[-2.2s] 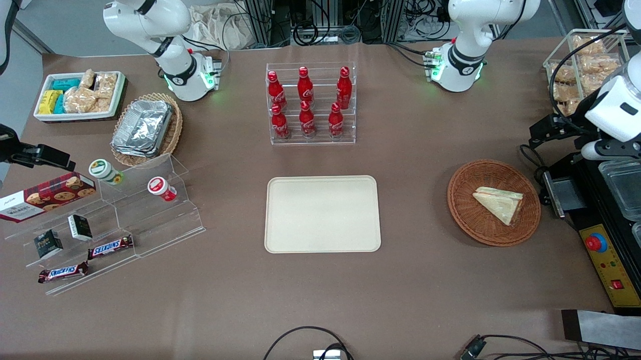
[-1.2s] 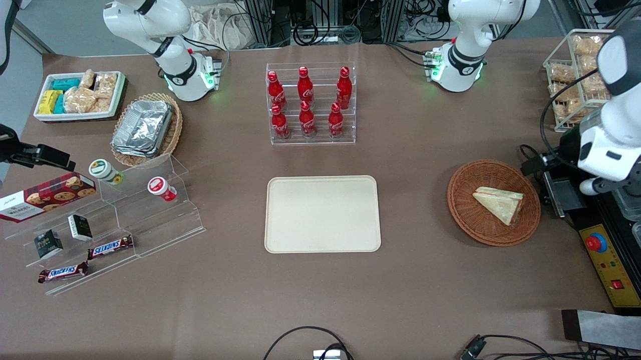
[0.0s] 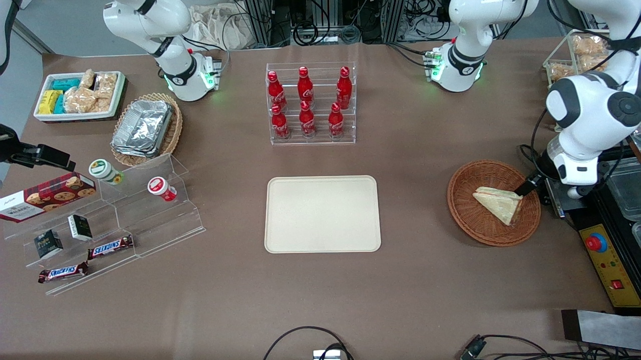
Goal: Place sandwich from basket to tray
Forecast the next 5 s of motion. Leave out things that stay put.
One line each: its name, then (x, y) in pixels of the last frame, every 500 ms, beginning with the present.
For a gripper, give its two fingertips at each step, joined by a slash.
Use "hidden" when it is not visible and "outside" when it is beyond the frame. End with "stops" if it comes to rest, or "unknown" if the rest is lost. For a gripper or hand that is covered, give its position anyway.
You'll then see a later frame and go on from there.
triangular sandwich: (500, 204) (500, 204) (500, 204) (500, 204) (503, 201) (509, 195) (493, 182) (455, 176) (409, 183) (376, 194) (364, 201)
gripper: (518, 193)/(535, 175) (512, 199)/(528, 181) (507, 206)/(522, 188) (506, 205)/(515, 195) (510, 204)/(512, 201) (517, 194)/(522, 192) (503, 179)/(508, 178) (459, 168)/(464, 168) (411, 172)/(416, 172) (377, 186)/(382, 186) (364, 196)/(368, 196)

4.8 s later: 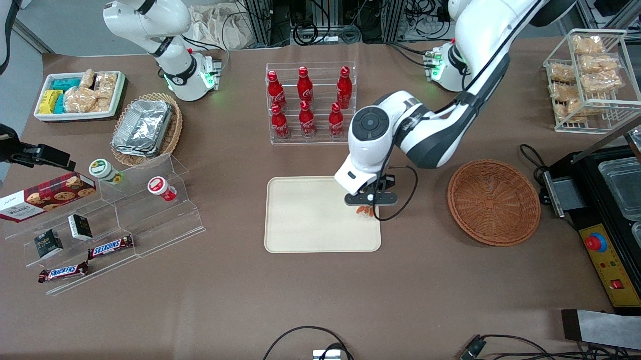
triangular sandwich: (366, 200) (360, 203) (357, 204) (349, 204) hidden hidden hidden (354, 205) stops
gripper: (366, 194)/(371, 193) (361, 199)/(366, 199) (358, 203)/(363, 202) (348, 203)/(353, 202) (346, 204)/(358, 203) (344, 208)/(363, 206) (352, 219)/(375, 214) (366, 227)/(396, 216) (401, 237)/(432, 221) (427, 229)/(460, 215) (481, 211)/(520, 201)

